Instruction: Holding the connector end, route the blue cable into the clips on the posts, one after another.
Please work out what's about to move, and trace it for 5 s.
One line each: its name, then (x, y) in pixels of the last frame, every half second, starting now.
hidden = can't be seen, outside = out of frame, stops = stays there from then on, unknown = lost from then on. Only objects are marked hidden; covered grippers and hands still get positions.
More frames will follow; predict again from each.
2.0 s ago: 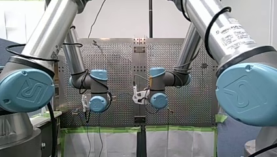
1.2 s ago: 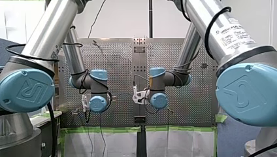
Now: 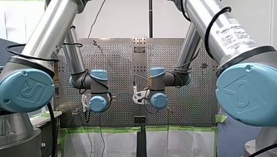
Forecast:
robot's left gripper: (109, 96) (109, 96) (109, 96) (109, 96) (109, 96) (109, 96) (109, 96) (109, 96) (108, 101) stops
robot's right gripper: (148, 93) (148, 93) (148, 93) (148, 93) (148, 93) (148, 93) (148, 93) (148, 93) (148, 93) (148, 96) (150, 111)

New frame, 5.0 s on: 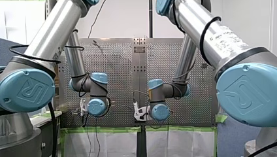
blue cable: (97, 121) (96, 118) (96, 115) (96, 110) (97, 103) (95, 97) (91, 93) (86, 90) (82, 89) (79, 88) (76, 88)
robot's left gripper: (108, 101) (108, 100) (103, 93) (106, 81) (104, 66) (99, 52) (94, 43) (96, 43) (90, 42) (86, 44) (88, 41)
robot's right gripper: (150, 111) (152, 107) (147, 95) (142, 78) (141, 57) (137, 59) (132, 52) (127, 47) (122, 52) (118, 48) (117, 47)

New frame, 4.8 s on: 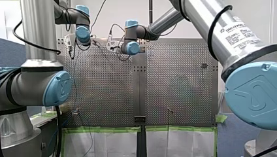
robot's right gripper: (115, 48) (118, 48) (118, 47) (117, 47) (117, 49) (119, 49) (120, 49) (121, 48) (125, 49) stops

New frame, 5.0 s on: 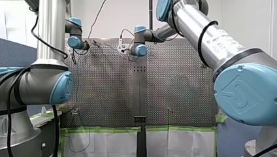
robot's left gripper: (88, 46) (85, 48) (85, 51) (87, 48) (89, 39) (93, 39) (94, 41) (93, 41) (93, 41) (94, 41) (99, 43)

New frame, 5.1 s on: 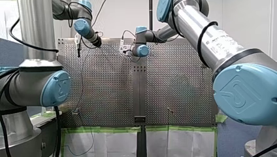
robot's left gripper: (100, 43) (104, 40) (105, 44) (108, 43) (106, 46) (106, 46) (105, 46) (104, 46) (103, 46) (104, 46) (106, 46)

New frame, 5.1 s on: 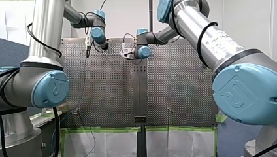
blue cable: (84, 88) (77, 85) (79, 83) (80, 82) (81, 80) (82, 77) (83, 74) (84, 73) (85, 72) (85, 70) (85, 69)
robot's left gripper: (107, 46) (111, 53) (116, 59) (119, 60) (120, 68) (122, 74) (122, 78) (126, 85) (131, 92) (135, 98) (139, 103)
robot's right gripper: (128, 56) (134, 63) (135, 68) (139, 77) (143, 81) (144, 86) (147, 92) (149, 97) (153, 101) (155, 103) (160, 105)

